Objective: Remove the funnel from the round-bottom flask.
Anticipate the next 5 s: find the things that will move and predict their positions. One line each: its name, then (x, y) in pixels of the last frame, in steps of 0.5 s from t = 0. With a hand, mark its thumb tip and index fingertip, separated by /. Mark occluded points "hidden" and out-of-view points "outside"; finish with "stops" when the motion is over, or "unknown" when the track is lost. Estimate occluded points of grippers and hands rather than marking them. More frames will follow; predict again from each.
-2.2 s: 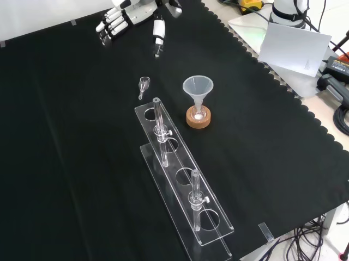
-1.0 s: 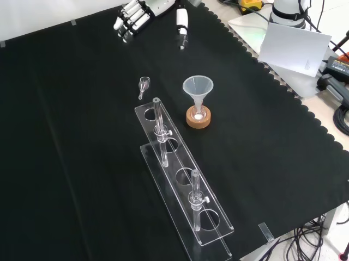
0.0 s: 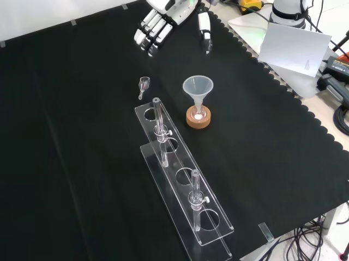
white five-fingered robot hand: (208, 53)/(151, 55) (212, 55)/(155, 57) (217, 56)/(159, 58) (221, 58)/(162, 61) (221, 65)/(163, 68) (221, 71)/(164, 74) (221, 78)/(165, 80) (222, 81)/(167, 83) (223, 84)/(169, 85) (223, 86)/(170, 88) (223, 89)/(171, 91)

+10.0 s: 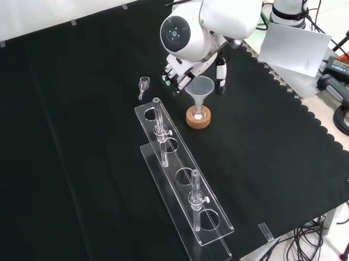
translucent plastic funnel: (200, 90) (199, 90) (198, 89) (197, 88) (197, 87) (197, 85) (196, 83) (196, 81) (195, 78) (193, 74) (191, 68)
white five-fingered robot hand: (220, 93)/(175, 95) (219, 93)/(175, 94) (218, 92)/(175, 93) (217, 91)/(174, 92) (216, 90)/(174, 91) (216, 88)/(173, 89) (216, 86)/(172, 86) (216, 85)/(171, 84) (215, 83)/(170, 82) (214, 79)/(169, 77) (212, 74)/(167, 71)

